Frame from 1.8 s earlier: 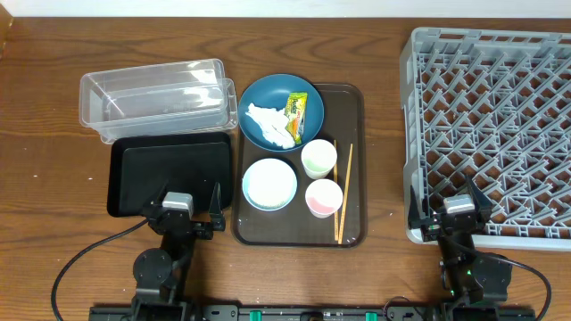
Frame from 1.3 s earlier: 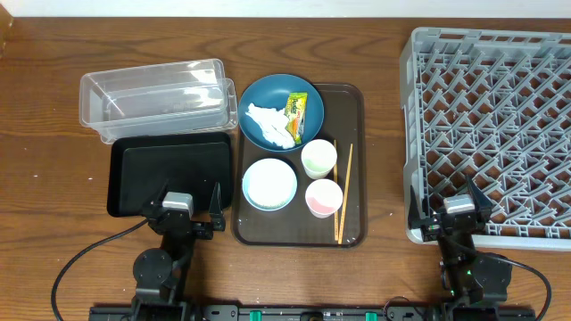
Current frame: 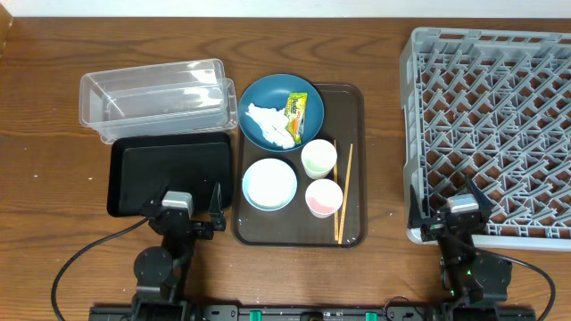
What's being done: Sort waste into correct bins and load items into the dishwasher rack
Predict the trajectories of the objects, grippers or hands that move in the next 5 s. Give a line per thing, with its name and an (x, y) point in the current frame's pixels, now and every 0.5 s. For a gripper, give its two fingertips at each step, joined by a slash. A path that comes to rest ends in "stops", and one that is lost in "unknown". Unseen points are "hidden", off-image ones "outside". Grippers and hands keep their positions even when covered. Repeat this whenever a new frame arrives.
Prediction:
white cup with pink inside: (324, 197) (324, 197) (324, 197) (324, 197) (324, 197) (323, 203) (323, 181) (332, 164) (348, 165) stops
robot's left gripper: (169, 184)/(217, 191) (172, 181)/(218, 185) (180, 183)/(225, 183) (218, 159)/(254, 162) (288, 186)/(314, 195) (316, 204)/(318, 205) (310, 179)/(311, 179) (326, 151)/(326, 151) (337, 170)/(338, 170) stops
robot's right gripper: (412, 186)/(463, 178) (416, 185)/(467, 179) (419, 176)/(470, 172) (416, 175)/(465, 170) (416, 175)/(465, 170) (416, 175)/(465, 170) (426, 172)/(476, 176) (366, 187)/(381, 154) (366, 185)/(374, 147) (364, 190)/(367, 154) (358, 186)/(361, 161)

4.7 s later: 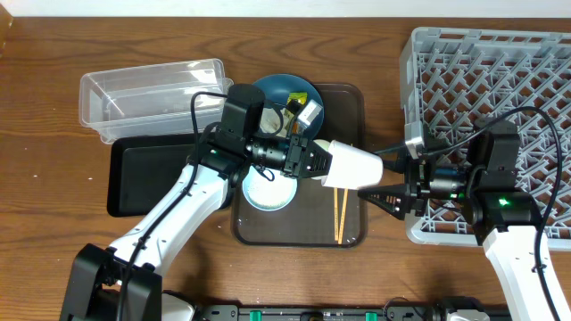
white cup with pink inside: (352, 166) (352, 165) (358, 152) (440, 134) (551, 127) hidden hidden hidden hidden hidden hidden
robot's left gripper: (338, 172)/(339, 172) (338, 172)/(339, 172) (318, 170)/(329, 169) (232, 165)/(252, 162) (219, 166)/(241, 163) (219, 167)/(241, 164) (219, 168)/(241, 164) (222, 154)/(246, 152) (275, 143)/(298, 147) (304, 160)/(314, 162) (311, 151)/(312, 152)
robot's right gripper: (358, 191)/(361, 159) (358, 185)/(361, 161) (363, 165)/(375, 150) (441, 135)/(470, 134) outside outside outside outside (452, 115)/(497, 131) (446, 118)/(492, 131) (451, 120)/(499, 132)

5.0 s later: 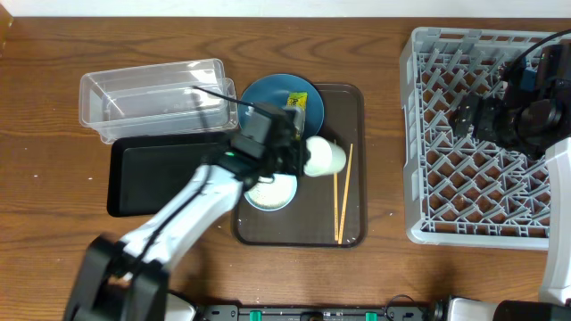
white cup with green inside: (324, 157) (310, 128) (328, 140) (348, 135) (368, 130) (435, 128) (554, 133) (562, 151) (563, 162) (559, 168) (558, 169)
robot's left gripper: (311, 151)/(312, 152) (297, 134)/(297, 134) (309, 145)/(309, 145) (309, 145)/(309, 145) (306, 145)/(310, 144) (255, 161)/(271, 160) (227, 157)/(246, 157) (226, 159)/(246, 158) (226, 159)/(245, 158) (222, 158)/(244, 157) (222, 132)/(245, 131)
robot's right gripper: (451, 120)/(499, 132) (383, 138)/(402, 125) (335, 159)/(340, 131) (330, 157)/(333, 137) (335, 153)/(342, 137) (447, 120)/(474, 123) (561, 133)/outside outside (560, 142)/outside (538, 105)/outside (458, 101)/(510, 113)

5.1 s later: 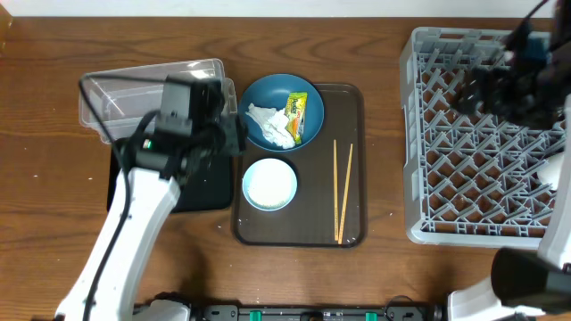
crumpled white napkin: (271, 125) (271, 125) (271, 125) (272, 126) (267, 114) hidden (185, 102) stops
yellow snack wrapper: (295, 117) (295, 117) (296, 117) (298, 118) (291, 122) (291, 122) (291, 122) (292, 121) (294, 119) (279, 108) (209, 74)
robot's left gripper: (224, 124)/(247, 123) (259, 112)/(281, 115) (271, 120)/(291, 123) (281, 126)/(282, 126) (251, 84)/(253, 84) (176, 77)/(194, 75) (226, 82)/(248, 82) (276, 113)/(298, 118) (290, 125)/(294, 126) (280, 112)/(281, 112) (191, 79)/(195, 79)
robot's right gripper: (450, 107)/(502, 117) (399, 169)/(448, 167) (384, 197)/(429, 195) stops

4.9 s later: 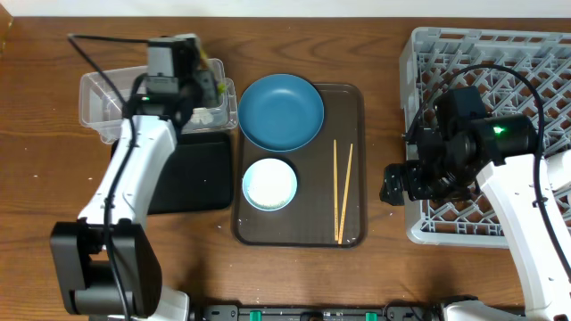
yellow snack wrapper: (210, 71) (207, 88) stops
small light blue bowl: (269, 185) (269, 185) (269, 185) (269, 185) (269, 185) (268, 186) (249, 180) (219, 162) (203, 152) (190, 155) (184, 156)
white rice: (269, 184) (269, 184) (269, 184) (269, 184) (269, 184) hidden (249, 181) (214, 170) (193, 175) (191, 178) (191, 180)
robot's left gripper: (198, 78)/(200, 78) (172, 86)/(192, 83) (239, 152)/(259, 152) (282, 177)/(301, 180) (296, 189)/(314, 192) (307, 197)/(308, 197) (279, 178)/(280, 178) (223, 148)/(223, 148) (190, 141)/(190, 141) (166, 144)/(166, 143) (166, 144)/(165, 143)

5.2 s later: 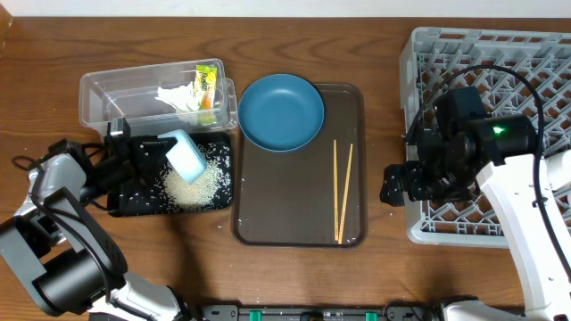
small light blue bowl: (184, 156) (183, 158) (189, 156) (226, 165) (284, 183) (311, 186) (313, 183) (314, 185) (324, 178) (394, 127) (472, 70)
robot's left gripper: (166, 144)/(165, 143) (166, 144)/(166, 143) (165, 141)/(165, 141) (241, 161)/(242, 161) (320, 188)/(321, 188) (320, 180)/(336, 183) (228, 168)/(249, 163) (188, 175)/(208, 166) stops
robot's right gripper: (382, 197)/(427, 195) (382, 197)/(427, 195) (382, 197)/(427, 195) (381, 194)/(426, 191) (381, 193)/(426, 191) (379, 181)/(423, 179) (357, 163)/(396, 157) (336, 177)/(355, 174) (337, 188)/(337, 188) (430, 120)/(430, 120) outside

